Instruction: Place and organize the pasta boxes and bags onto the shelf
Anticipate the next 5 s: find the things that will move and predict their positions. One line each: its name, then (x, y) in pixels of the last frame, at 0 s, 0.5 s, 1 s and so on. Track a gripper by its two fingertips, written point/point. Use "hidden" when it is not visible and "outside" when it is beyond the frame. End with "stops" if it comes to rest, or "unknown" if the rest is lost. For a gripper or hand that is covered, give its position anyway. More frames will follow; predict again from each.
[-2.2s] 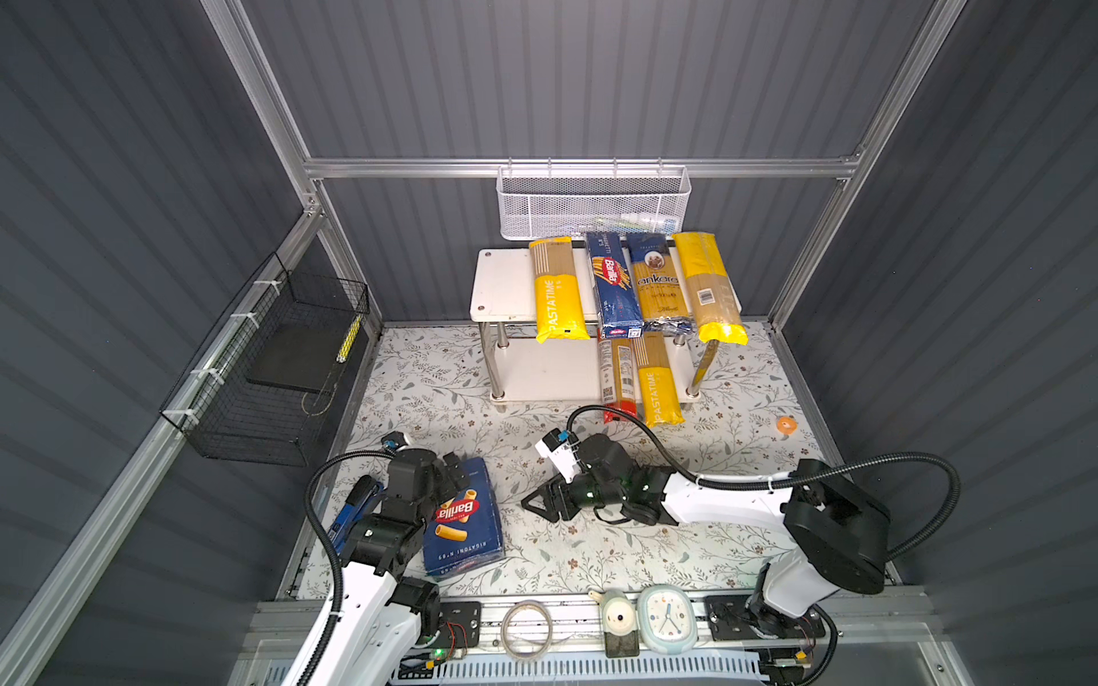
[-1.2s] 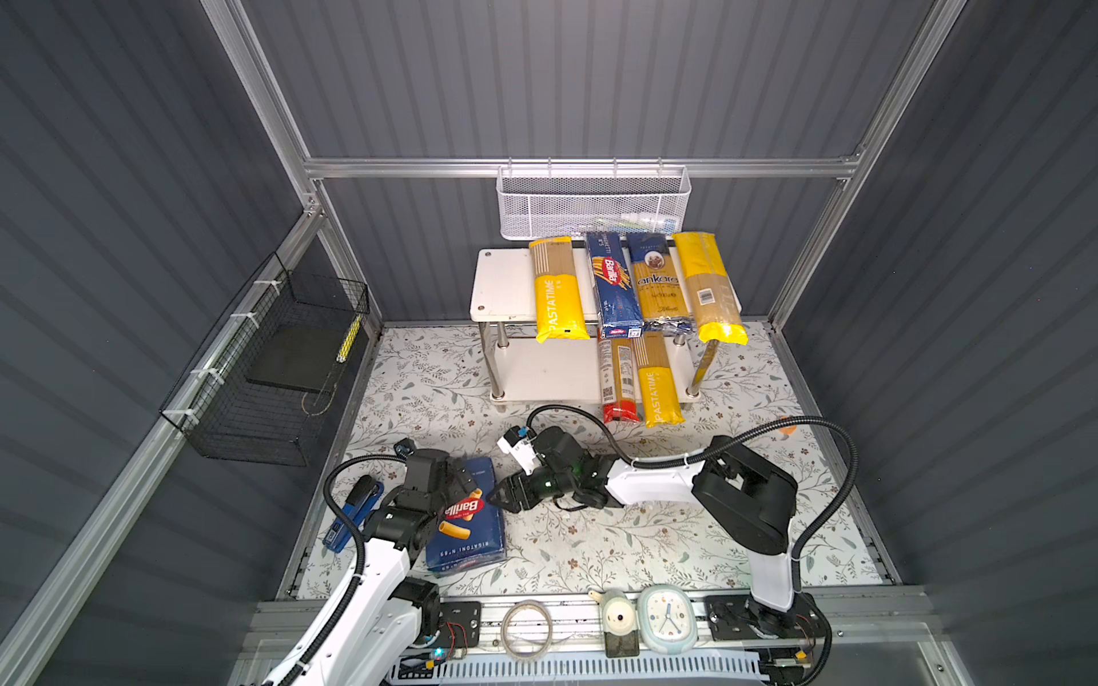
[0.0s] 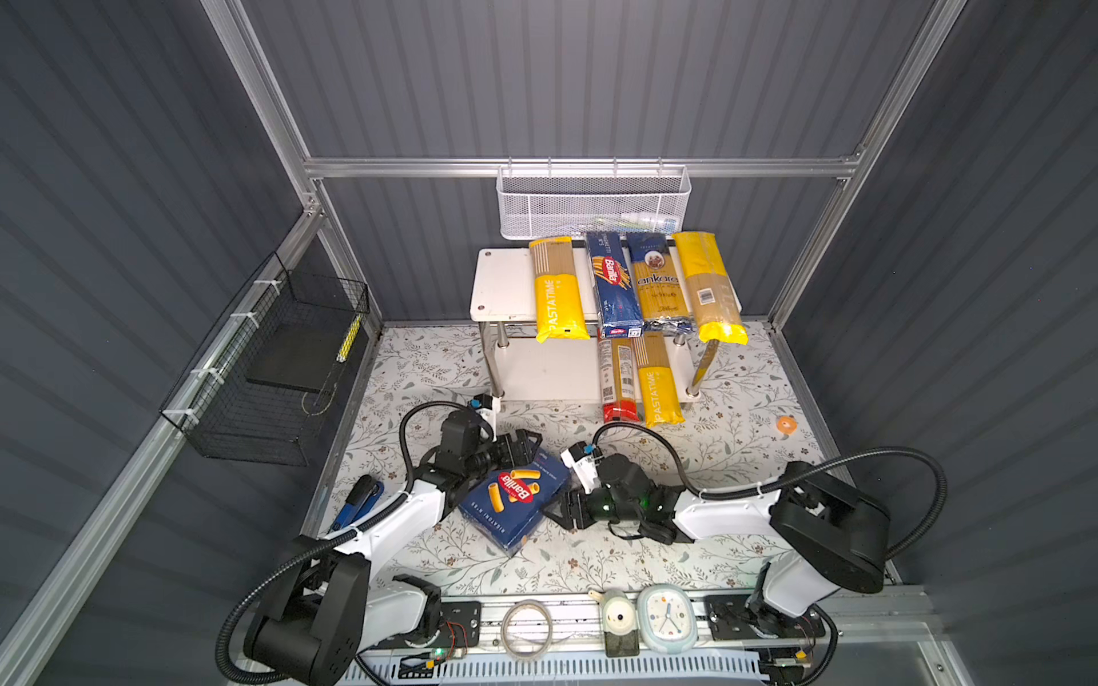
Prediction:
blue Barilla pasta box: (513, 494) (513, 494) (513, 494) (519, 491) (532, 487) (532, 487) (532, 486) (532, 484) (533, 475) (542, 452) (548, 435)
left gripper: (535, 432)/(534, 460) (482, 436)/(492, 461) (475, 466)/(487, 490) (482, 458)/(494, 480) (492, 436)/(505, 457) (487, 461)/(496, 486) (501, 472)/(503, 496) (516, 472)/(516, 496) (519, 457)/(520, 484) (523, 423)/(521, 451) (527, 404)/(527, 432)
right gripper: (544, 511)/(568, 530) (571, 490)/(595, 514) (552, 472)/(575, 492) (548, 474)/(572, 494) (566, 492)/(590, 511) (565, 492)/(589, 511) (562, 492)/(584, 509) (558, 490)/(580, 508) (558, 487)/(580, 505) (565, 476)/(580, 496) (568, 458)/(583, 480)

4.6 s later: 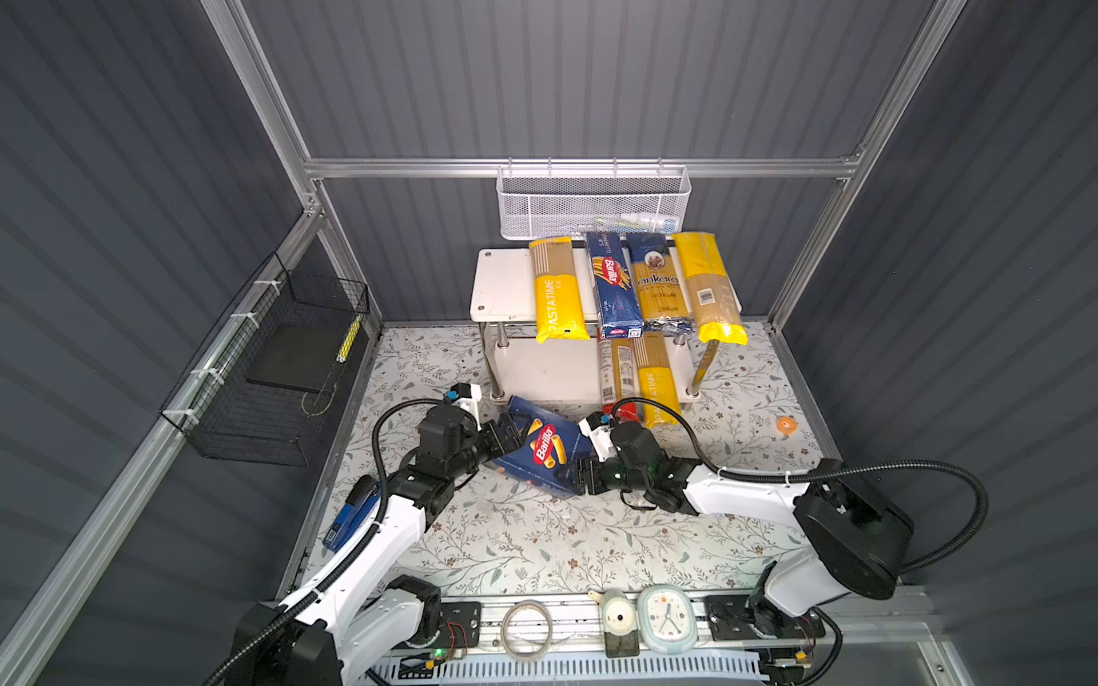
blue Barilla pasta box: (544, 448) (549, 432) (551, 422) (552, 412) (558, 402) (558, 408) (556, 446) (550, 458) stops
left gripper: (523, 417)/(522, 444) (528, 401)/(528, 429) (533, 404)/(533, 430) (538, 408)/(538, 430) (548, 414)/(548, 438) (549, 417)/(549, 441) (542, 425)/(541, 450) (535, 436)/(535, 465) (528, 462)/(529, 495) (536, 460)/(534, 490) (539, 460)/(539, 489)
right gripper: (566, 473)/(580, 494) (568, 454)/(583, 477) (569, 429)/(580, 453) (571, 403)/(577, 428) (578, 387)/(583, 415) (581, 394)/(585, 423) (589, 438)/(595, 464) (585, 456)/(601, 483) (591, 471)/(611, 496) (580, 474)/(602, 498) (575, 472)/(595, 492)

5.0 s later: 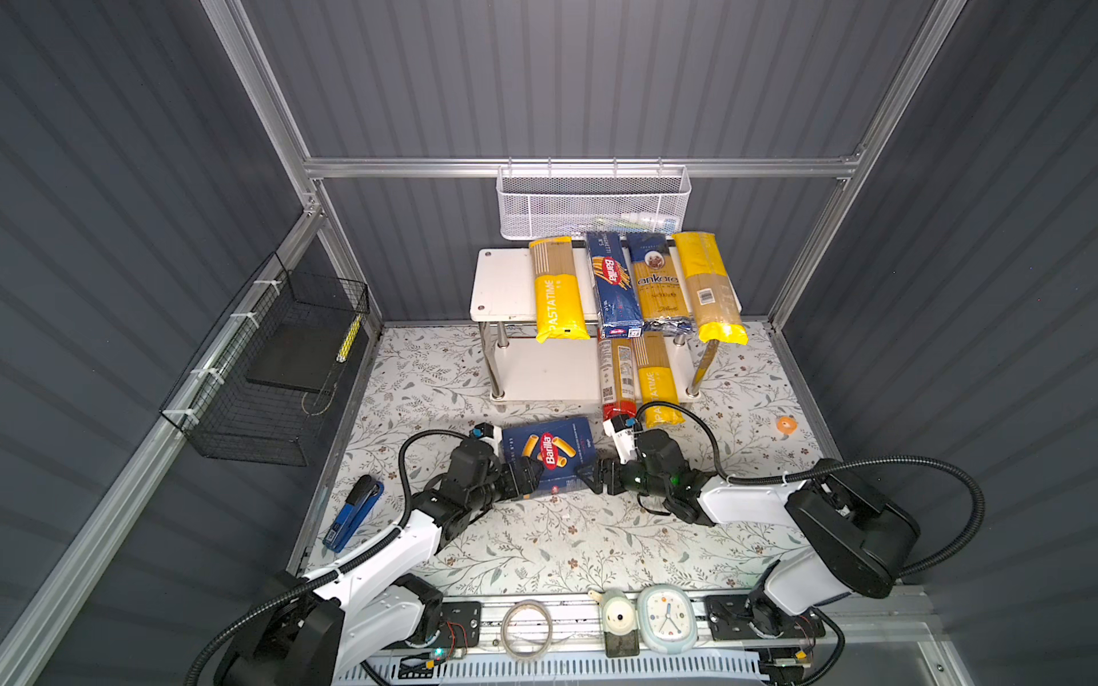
blue Barilla pasta box: (549, 456) (548, 450) (553, 440) (557, 434) (559, 426) (556, 411) (555, 410) (555, 413) (554, 416) (551, 443) (545, 467)
left gripper: (539, 460)/(539, 489) (540, 452)/(537, 480) (544, 434)/(539, 460) (545, 420)/(541, 447) (543, 410)/(543, 438) (550, 403)/(547, 432) (550, 405)/(546, 435) (549, 409)/(545, 440) (547, 413)/(544, 445) (534, 441)/(530, 471) (521, 463)/(521, 492)
right gripper: (575, 472)/(595, 492) (570, 459)/(590, 481) (571, 442)/(588, 465) (572, 432)/(589, 460) (573, 428)/(590, 456) (572, 407)/(590, 439) (569, 407)/(587, 440) (567, 411)/(584, 446) (565, 416)/(581, 452) (566, 478)/(584, 509) (574, 490)/(593, 516)

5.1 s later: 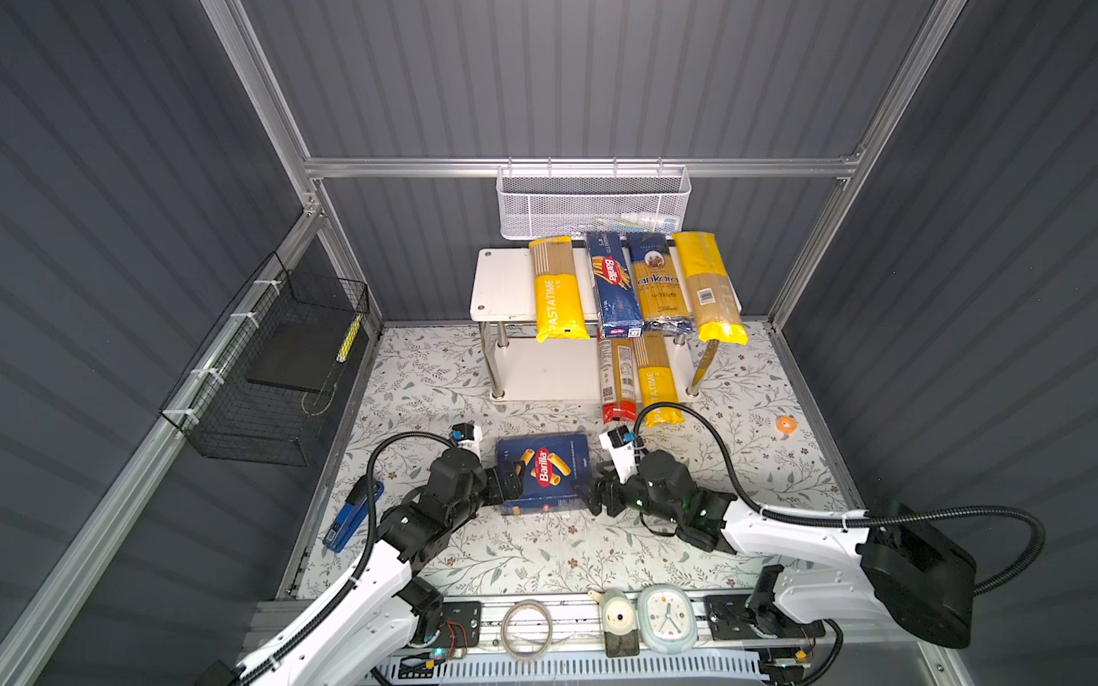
blue Barilla pasta box: (544, 472) (544, 472) (544, 472) (546, 469) (550, 455) (555, 437) (557, 420) (558, 403) (559, 394) (559, 388) (561, 381)
left gripper: (518, 466)/(520, 496) (521, 461)/(523, 489) (524, 457)/(525, 484) (528, 458)/(529, 484) (537, 443)/(538, 469) (546, 424)/(547, 449) (547, 407)/(549, 433) (547, 389)/(549, 417) (550, 387)/(551, 413) stops
right gripper: (576, 489)/(595, 514) (573, 477)/(591, 499) (570, 468)/(588, 487) (570, 461)/(588, 481) (567, 440)/(584, 461) (567, 415)/(583, 438) (569, 401)/(583, 426) (571, 389)/(582, 415) stops

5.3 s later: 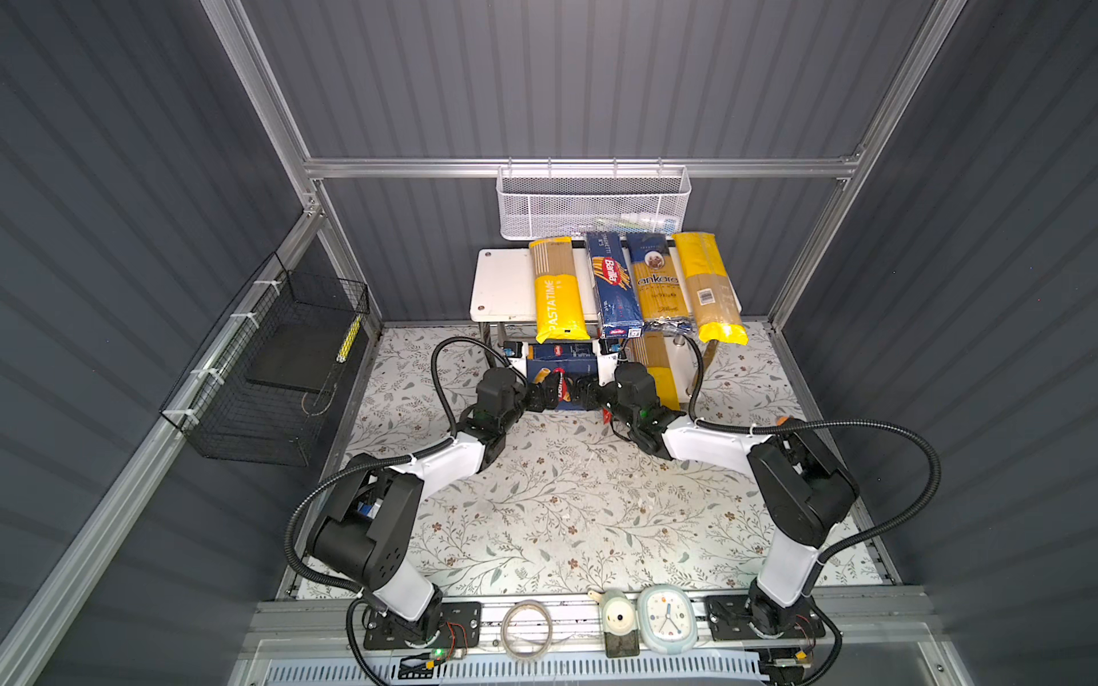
left gripper: (556, 381)/(556, 406) (557, 377)/(556, 403) (557, 374)/(556, 399) (556, 368)/(554, 395) (558, 365)/(555, 391) (552, 364)/(552, 390) (544, 370)/(542, 402) (516, 408)/(516, 442) (495, 435)/(497, 471) (488, 442)/(494, 478) (485, 442)/(490, 478)
right gripper: (573, 382)/(580, 406) (571, 380)/(579, 405) (569, 378)/(578, 404) (567, 377)/(575, 403) (566, 381)/(574, 407) (576, 385)/(584, 412) (581, 417)/(600, 446) (562, 439)/(586, 465) (540, 428)/(564, 452) (526, 412)/(550, 436) (525, 408)/(548, 432)

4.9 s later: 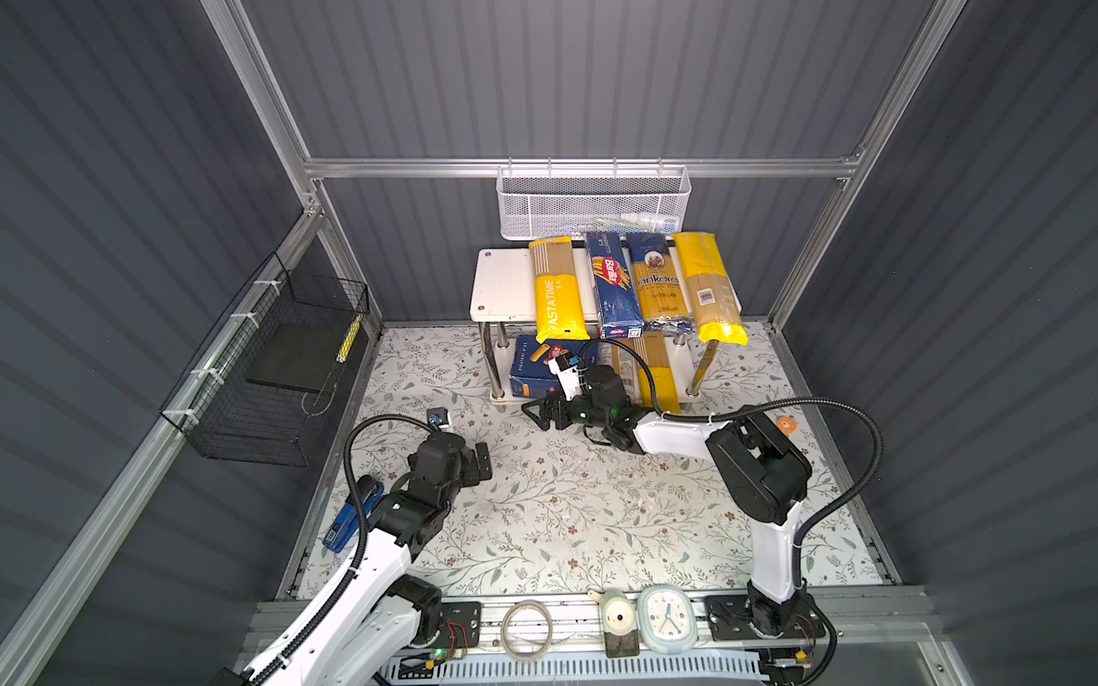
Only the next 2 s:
left gripper: (486, 442)/(491, 478) (482, 441)/(487, 477) (462, 432)/(469, 464) (459, 426)/(466, 457) (463, 424)/(470, 454)
right gripper: (522, 406)/(544, 430) (549, 417)/(573, 442) (666, 408)/(670, 437) (708, 409)/(704, 441) (710, 413)/(707, 446)

